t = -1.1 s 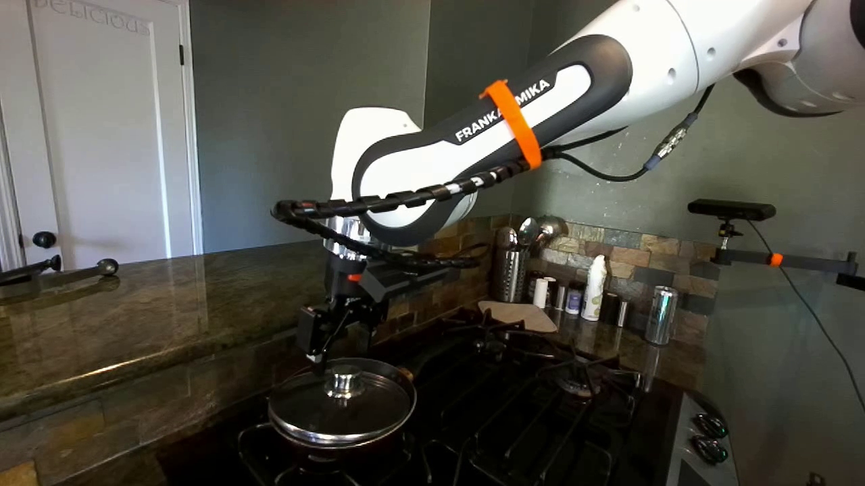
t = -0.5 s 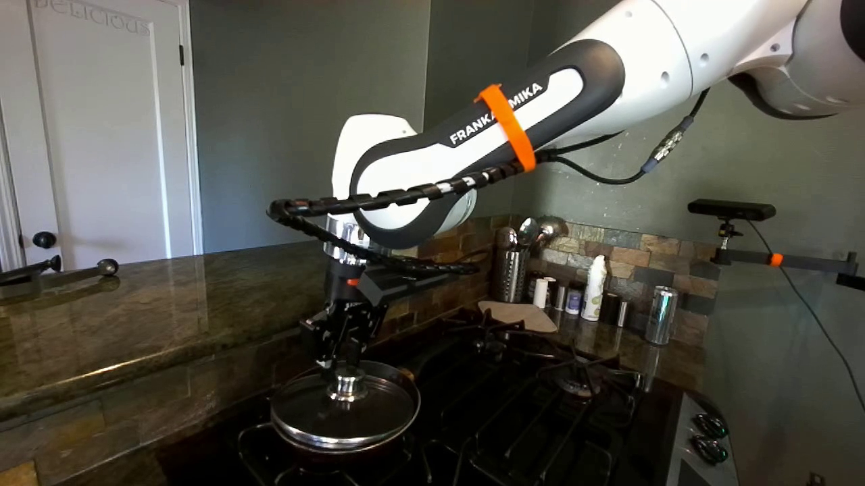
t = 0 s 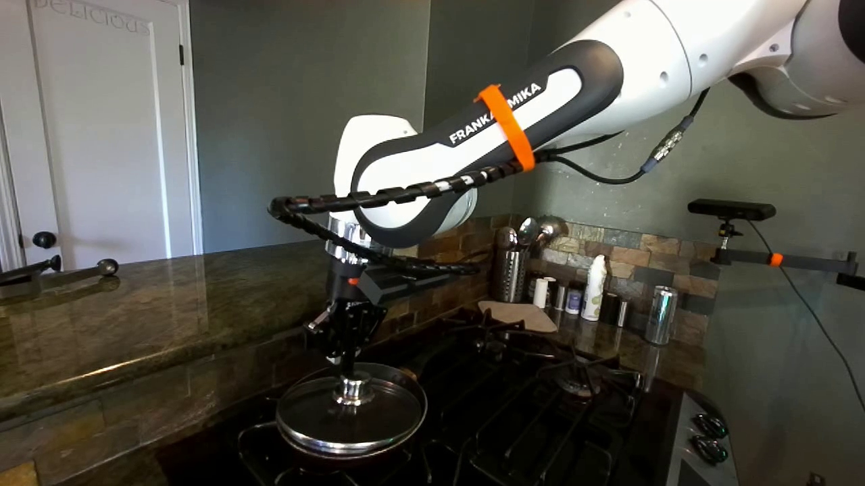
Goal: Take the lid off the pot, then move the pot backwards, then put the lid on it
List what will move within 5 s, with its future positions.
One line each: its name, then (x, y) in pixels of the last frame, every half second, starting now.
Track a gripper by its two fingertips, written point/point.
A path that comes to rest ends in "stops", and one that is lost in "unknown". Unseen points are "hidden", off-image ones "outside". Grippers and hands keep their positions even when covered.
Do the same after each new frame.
glass lid with metal knob: (351, 406) (351, 406) (351, 407) (350, 407) (351, 404) (350, 388) (353, 393) (352, 400) (354, 405) stops
gripper: (346, 372)/(339, 375) (362, 363)/(326, 377) (376, 368)/(325, 383) (367, 379)/(340, 387) (368, 377)/(341, 384) (366, 360)/(340, 367) (367, 361)/(342, 372) (365, 366)/(340, 379) (370, 370)/(344, 384) (371, 370)/(345, 383) (377, 364)/(336, 383)

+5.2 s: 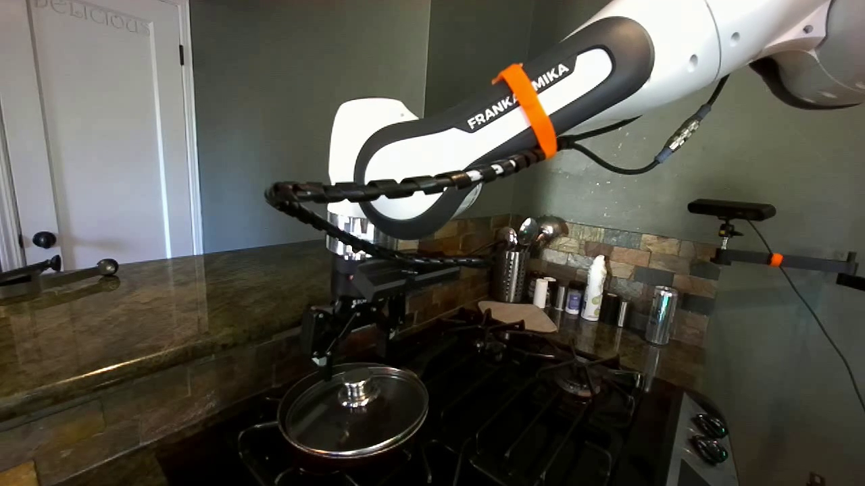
gripper: (380, 355)/(330, 378) (380, 354)/(331, 376) (376, 367)/(336, 386) (368, 379)/(342, 392) (368, 378)/(342, 392) (365, 373)/(339, 386) (359, 373)/(332, 385) (359, 375)/(330, 388) (373, 345)/(320, 364) (393, 317)/(342, 331) (422, 288)/(371, 300)

